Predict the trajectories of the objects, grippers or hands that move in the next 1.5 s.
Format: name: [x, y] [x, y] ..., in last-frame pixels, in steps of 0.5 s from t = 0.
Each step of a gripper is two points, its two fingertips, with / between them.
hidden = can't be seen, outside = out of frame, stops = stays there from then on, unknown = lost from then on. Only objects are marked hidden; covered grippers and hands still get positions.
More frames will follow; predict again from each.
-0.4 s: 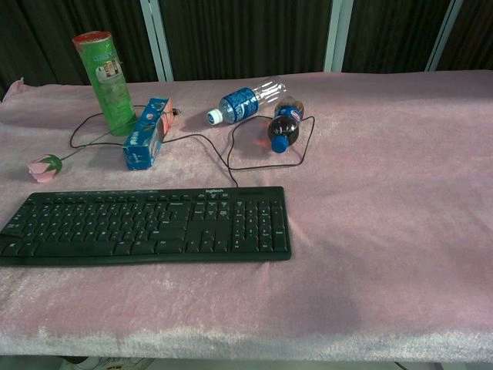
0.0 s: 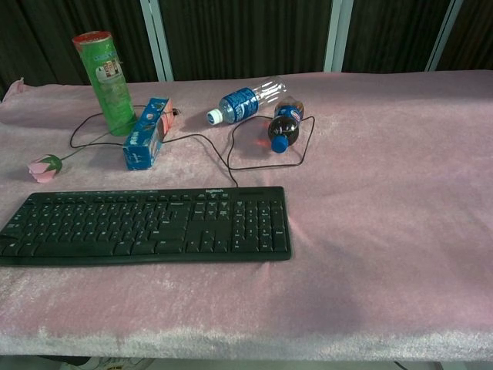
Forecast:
left gripper: [18, 238]/[18, 240] [23, 243]/[22, 246] [7, 220]/[4, 242] outside

